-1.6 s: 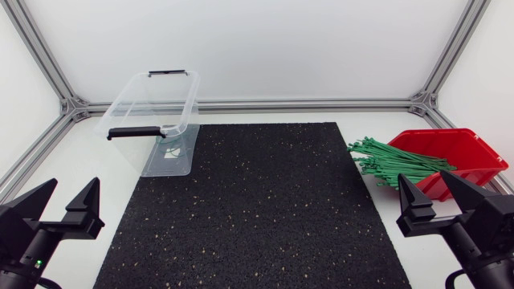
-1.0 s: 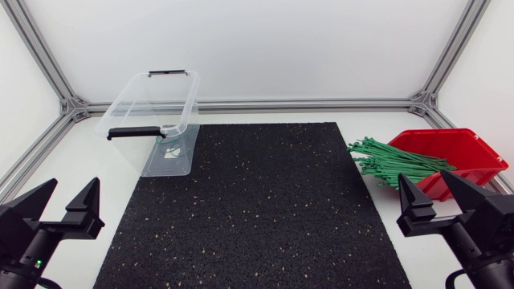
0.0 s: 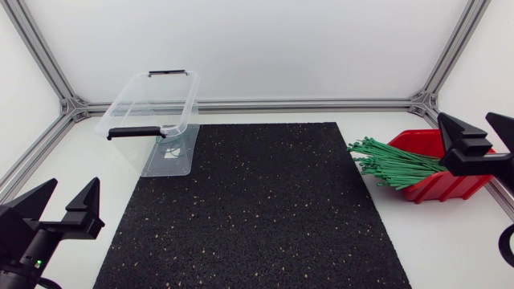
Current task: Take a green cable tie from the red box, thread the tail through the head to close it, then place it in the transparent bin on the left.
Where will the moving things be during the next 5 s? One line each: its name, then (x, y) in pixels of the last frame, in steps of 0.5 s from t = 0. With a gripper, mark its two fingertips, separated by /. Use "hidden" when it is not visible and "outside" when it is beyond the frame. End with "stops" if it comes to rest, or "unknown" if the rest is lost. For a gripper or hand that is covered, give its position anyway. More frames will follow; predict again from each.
robot's right gripper: (434, 116)/(489, 116) (423, 124)/(473, 105) (405, 179)/(425, 145) (401, 190)/(406, 159) (394, 190)/(396, 170) (389, 189)/(391, 174) (387, 189)/(388, 179) (386, 187)/(387, 181) (389, 187)/(389, 182) (388, 177)/(389, 173) (398, 149)/(399, 145)

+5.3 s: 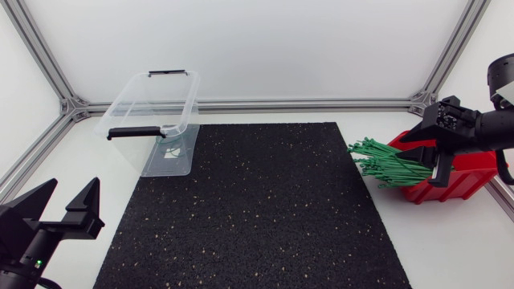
green cable tie: (413, 173) (413, 173) (413, 173) (413, 173) (413, 173) (414, 173) (418, 166) (419, 158) (413, 153) (407, 148) (375, 164)
robot's right gripper: (395, 155)/(398, 142) (393, 167)/(399, 139) (381, 175)/(383, 161) (378, 178)/(380, 167) (377, 176)/(378, 170) (379, 183)/(380, 181) (386, 170)/(386, 168) (389, 146)/(390, 144) (401, 98)/(401, 95) (375, 116)/(375, 113) (308, 162)/(308, 159)

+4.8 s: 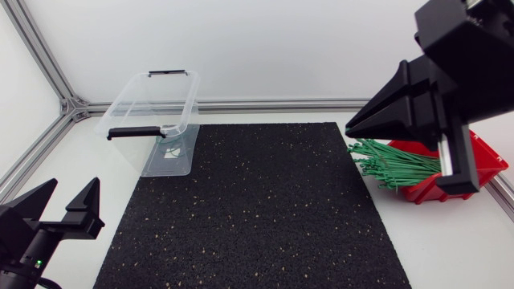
green cable tie: (404, 145) (331, 191) (295, 214) (285, 221) (281, 226) (283, 228) stops
robot's right gripper: (347, 134)/(347, 130) (269, 182)/(269, 180) (226, 212)/(227, 210) (217, 221)/(217, 220) (214, 228)/(217, 209) (229, 224)/(233, 197) (234, 236)/(235, 218) (231, 240)/(232, 226) (231, 240)/(231, 231) (230, 242)/(230, 238) (235, 245)/(235, 237)

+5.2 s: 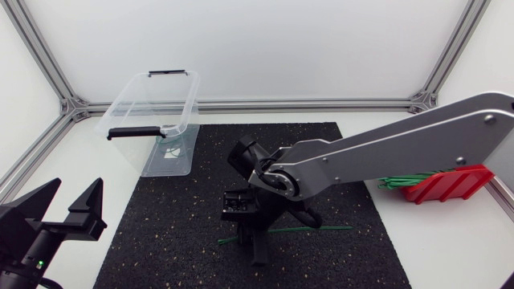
green cable tie: (284, 230) (284, 230) (285, 233) (299, 230) (306, 188) (319, 179) (326, 164) (317, 158) (309, 150) (299, 141) (294, 144)
robot's left gripper: (62, 180)/(107, 180) (62, 180)/(107, 180) (62, 180)/(107, 180) (62, 180)/(107, 180) (60, 174)/(105, 175) (84, 156)/(119, 158) (129, 115)/(156, 124) (188, 97)/(204, 114) (225, 99)/(237, 116) (245, 91)/(258, 105) (254, 88)/(267, 100)
robot's right gripper: (238, 245)/(238, 235) (245, 244)/(245, 233) (246, 240)/(246, 239) (254, 229)/(254, 229) (265, 172)/(265, 172) (277, 157)/(277, 157) (291, 131)/(291, 131) (290, 119)/(290, 119) (287, 116)/(287, 116) (282, 101)/(282, 101) (278, 104)/(278, 104)

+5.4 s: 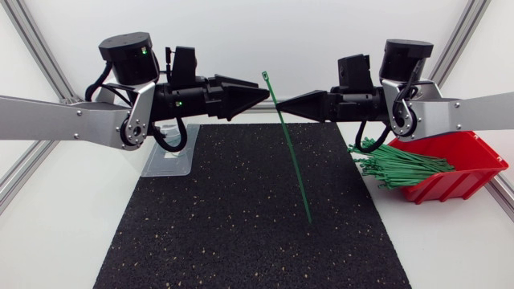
green cable tie: (291, 148) (290, 149) (289, 151) (290, 151) (290, 149) (291, 149) (289, 149) (288, 150) (288, 150) (287, 146) (273, 138)
robot's left gripper: (259, 87)/(272, 95) (263, 85)/(273, 91) (271, 89)/(278, 95) (272, 88)/(278, 93) (273, 89)/(277, 92) (273, 90)/(276, 93) (274, 93)/(277, 95) (275, 93)/(277, 95) (276, 94)/(276, 94) (276, 92)/(276, 92) (265, 87)/(265, 87)
robot's right gripper: (274, 107)/(274, 107) (272, 109)/(272, 109) (272, 111)/(272, 111) (274, 110)/(274, 110) (276, 109)/(276, 109) (276, 107)/(276, 107) (273, 108)/(273, 108) (273, 110)/(273, 110) (273, 110)/(273, 110) (273, 110)/(273, 110) (289, 96)/(286, 91)

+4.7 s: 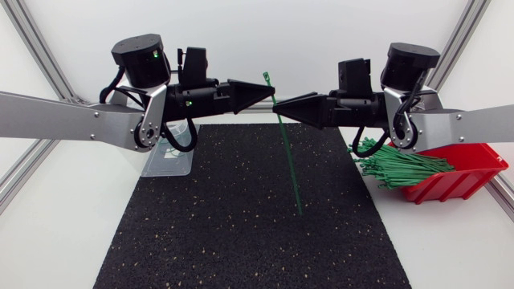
green cable tie: (286, 142) (264, 136) (256, 133) (253, 144) (257, 148) (262, 151) (261, 155) (259, 159) (257, 163) (253, 168) (251, 170)
robot's left gripper: (276, 91)/(276, 91) (254, 79)/(254, 79) (242, 64)/(242, 64) (244, 84)/(244, 84) (264, 93)/(264, 93) (272, 95)/(272, 95) (274, 106)/(274, 106) (276, 110)/(276, 110) (276, 111)/(276, 111) (273, 113)/(273, 113) (272, 116)/(272, 116)
robot's right gripper: (271, 109)/(272, 107) (306, 83)/(302, 79) (291, 117)/(303, 104) (289, 147)/(308, 116) (301, 164)/(318, 129) (287, 191)/(291, 157) (271, 205)/(263, 174) (254, 215)/(242, 189) (246, 202)/(241, 191) (241, 193)/(239, 186) (234, 196)/(233, 189)

